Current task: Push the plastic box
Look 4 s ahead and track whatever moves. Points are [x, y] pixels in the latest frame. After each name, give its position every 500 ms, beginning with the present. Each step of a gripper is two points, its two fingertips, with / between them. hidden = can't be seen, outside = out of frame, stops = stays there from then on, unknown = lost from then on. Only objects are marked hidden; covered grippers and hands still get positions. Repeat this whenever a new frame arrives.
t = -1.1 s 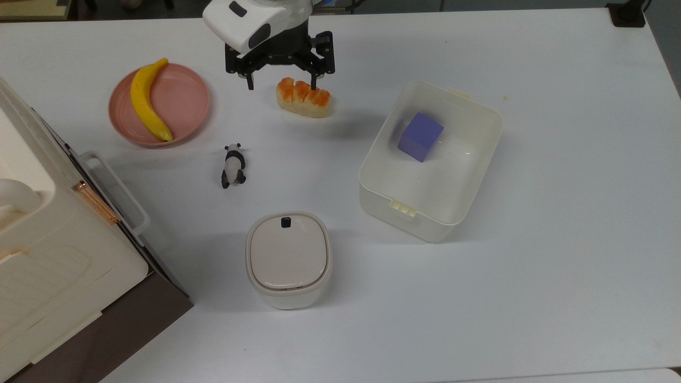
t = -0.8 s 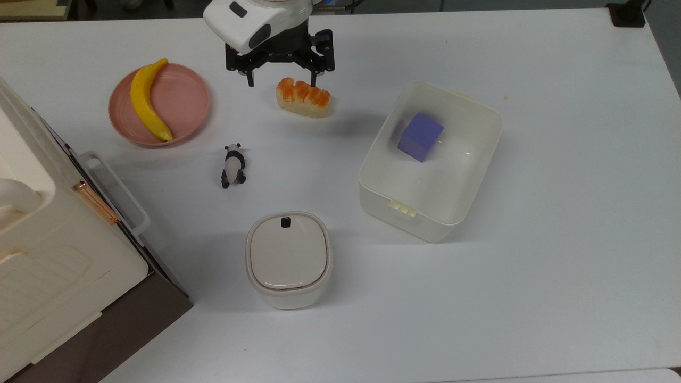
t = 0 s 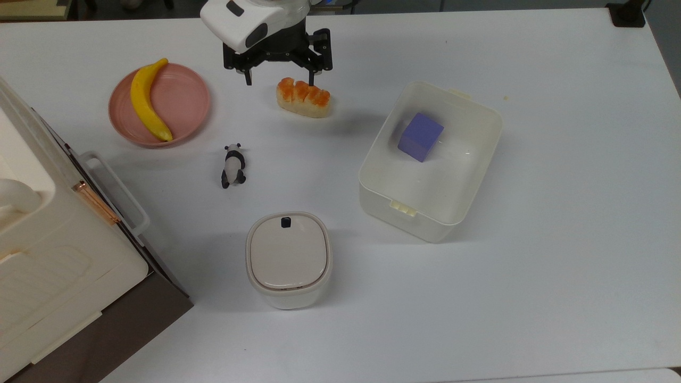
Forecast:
translucent plastic box: [430, 162] [430, 162] [430, 162] [430, 162] [430, 162] [430, 162] [434, 164] [450, 172] [462, 177]
purple cube: [420, 136] [420, 136] [420, 136] [420, 136] [420, 136] [420, 136] [425, 138] [441, 146] [453, 151]
gripper: [251, 81]/[307, 82] [251, 81]/[307, 82] [252, 81]/[308, 82] [255, 83]/[311, 83] [276, 95]/[326, 81] [313, 112]/[342, 75] [366, 137]/[386, 99] [390, 156]/[413, 123] [387, 154]/[412, 121]

